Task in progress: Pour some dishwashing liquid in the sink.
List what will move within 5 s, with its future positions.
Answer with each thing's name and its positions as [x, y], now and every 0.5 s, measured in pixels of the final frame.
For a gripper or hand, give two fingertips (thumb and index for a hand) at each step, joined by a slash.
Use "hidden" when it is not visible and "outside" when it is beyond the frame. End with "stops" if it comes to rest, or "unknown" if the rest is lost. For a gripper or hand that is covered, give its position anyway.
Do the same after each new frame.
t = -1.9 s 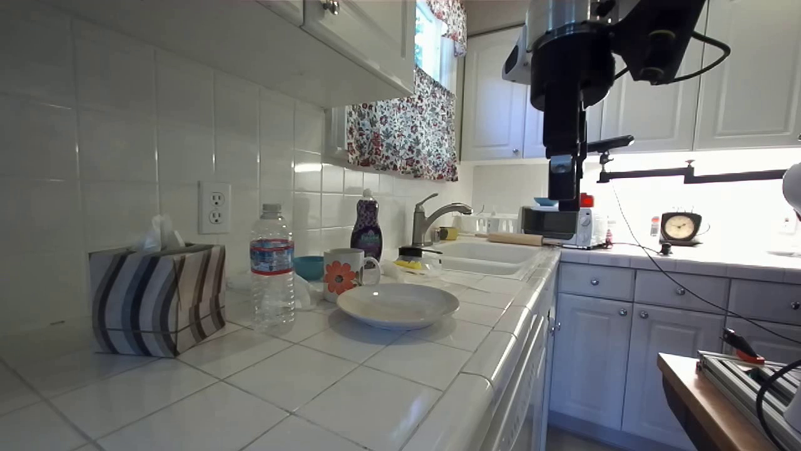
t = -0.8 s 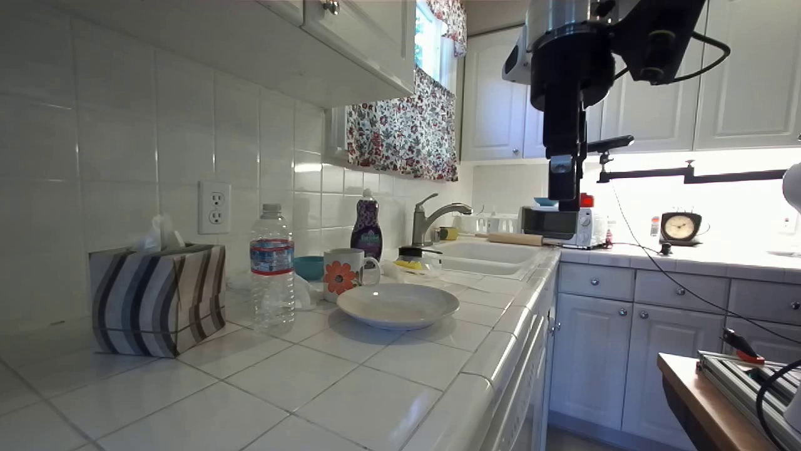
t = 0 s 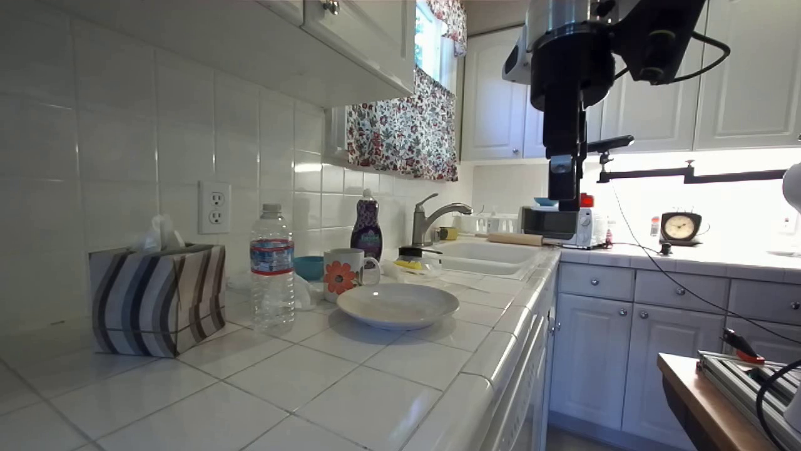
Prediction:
human hand: outside outside outside outside [773, 195]/[761, 203] [746, 198]/[733, 204] outside outside outside outside [710, 220]/[697, 225]
gripper: [569, 212]/[562, 203] [569, 212]/[562, 203] [569, 212]/[562, 203] [566, 212]/[560, 203] [547, 209]/[542, 208] [549, 206]/[553, 206] [552, 205]/[558, 202] [551, 206]/[558, 207] [542, 208]/[540, 214] [526, 208]/[515, 211] [498, 200]/[484, 200]

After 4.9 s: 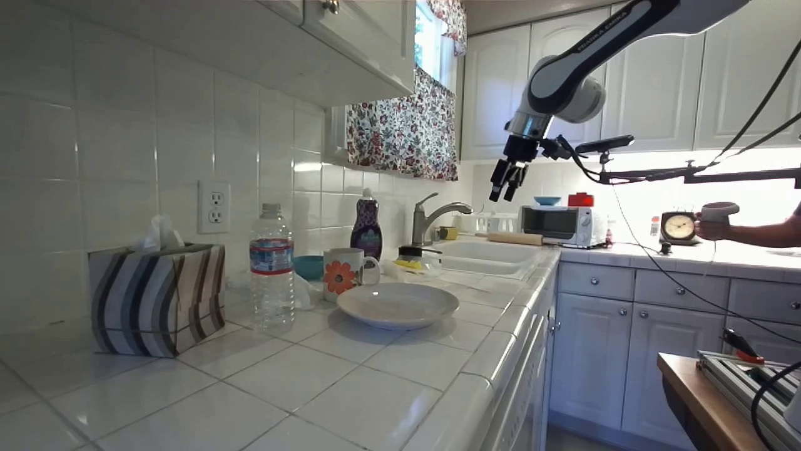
human hand: [710, 220]/[697, 225] outside outside [781, 189]/[768, 200] [773, 205]/[759, 217] [774, 203]/[762, 211] outside outside outside outside outside
gripper: [506, 201]/[493, 202] [491, 201]/[477, 202] [486, 200]/[472, 202] [476, 193]/[464, 197] [455, 189]/[446, 190] [444, 210]/[440, 211] [439, 209]/[435, 210] [430, 204]/[428, 208] [415, 195]/[416, 199] [402, 200]/[407, 202] [388, 201]/[394, 203]

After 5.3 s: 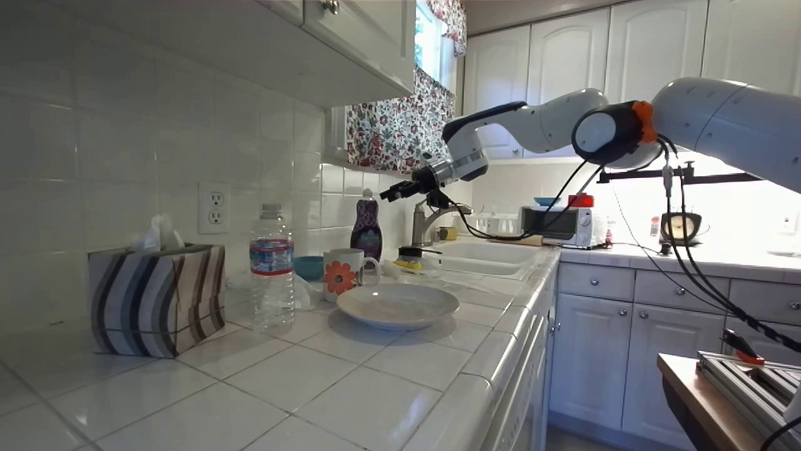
purple dish soap bottle: [367, 232] [367, 232] [367, 232] [367, 232] [367, 232] [367, 232] [368, 232] [369, 232] [373, 228] [379, 222] [385, 217]
gripper: [381, 200]/[388, 202] [374, 202]/[382, 205] [373, 206]/[380, 208] [371, 209]/[375, 210] [371, 210]/[375, 211] [372, 208]/[380, 209] [369, 207]/[377, 208] [368, 210]/[372, 211] [370, 210]/[373, 211] [377, 202]/[379, 203] [383, 196]/[385, 197]

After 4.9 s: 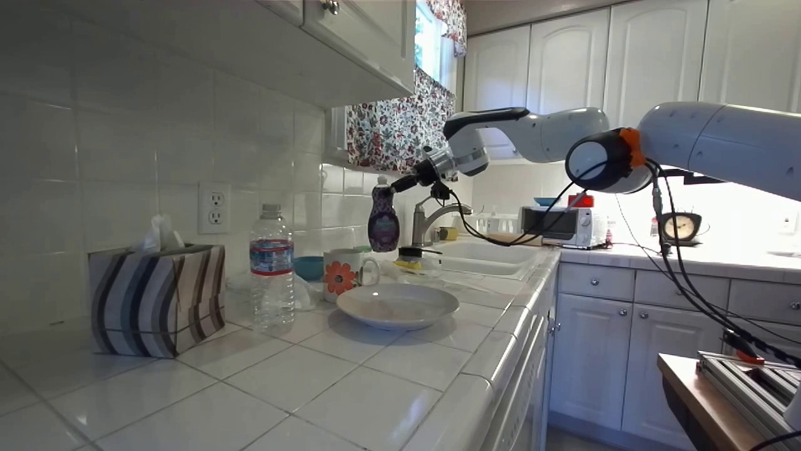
purple dish soap bottle: [383, 218] [395, 220] [409, 223] [417, 220] [418, 219] [419, 222] [416, 223] [416, 221] [429, 222] [444, 226] [452, 229]
gripper: [382, 196]/[384, 197] [391, 197]/[392, 198] [403, 202]/[403, 204] [409, 199]/[409, 201] [408, 196]/[408, 198] [408, 201]/[408, 204] [407, 202]/[407, 205] [400, 201]/[401, 203] [412, 200]/[414, 201] [425, 207]/[428, 207] [427, 211]/[430, 211]

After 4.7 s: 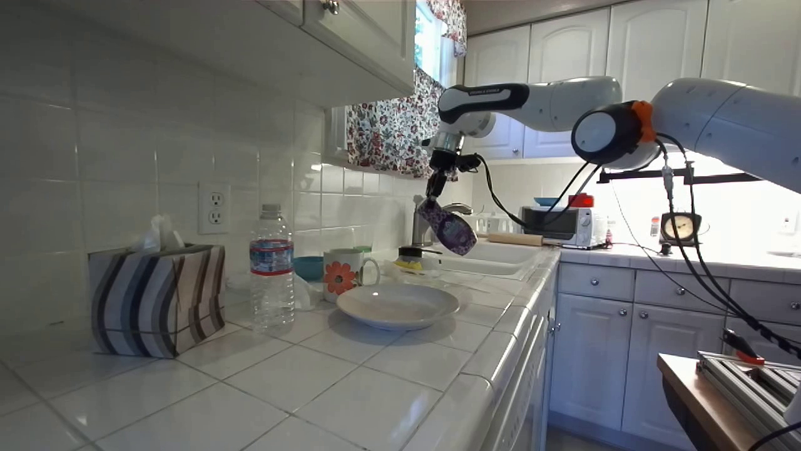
purple dish soap bottle: [449, 228] [454, 230] [462, 230] [472, 229] [488, 226] [500, 220] [508, 215] [515, 210] [525, 204] stops
gripper: [428, 209]/[430, 209] [431, 213]/[434, 213] [437, 214]/[440, 215] [449, 213]/[451, 214] [466, 212]/[466, 214] [480, 207]/[480, 211] [483, 205]/[484, 209] [487, 206]/[490, 209] [498, 207]/[503, 209] [506, 205]/[513, 205] [506, 203]/[512, 204]

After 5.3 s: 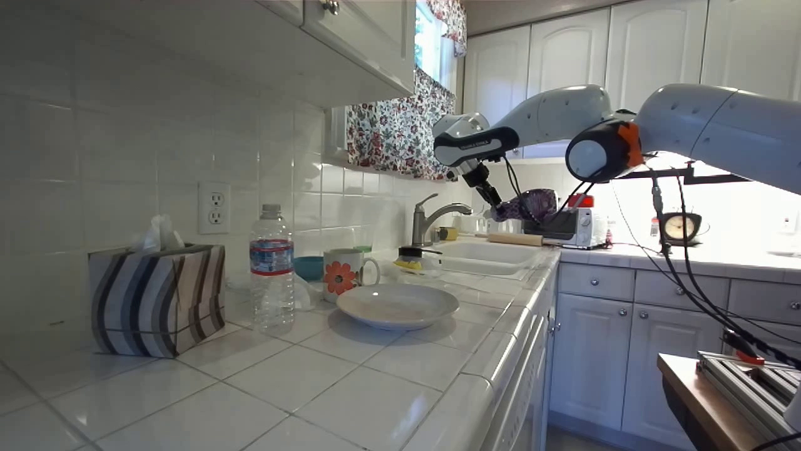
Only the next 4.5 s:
purple dish soap bottle: [524, 208] [512, 222] [493, 231] [466, 223] [440, 215] [414, 207] [389, 201] [379, 199] [382, 204] [387, 209]
gripper: [498, 209]/[502, 211] [487, 217]/[487, 221] [473, 216]/[469, 220] [453, 206]/[447, 210] [433, 193]/[425, 196] [411, 183]/[404, 184] [390, 176]/[384, 176] [384, 177]/[380, 176] [383, 182]/[382, 182] [386, 187]/[385, 189]

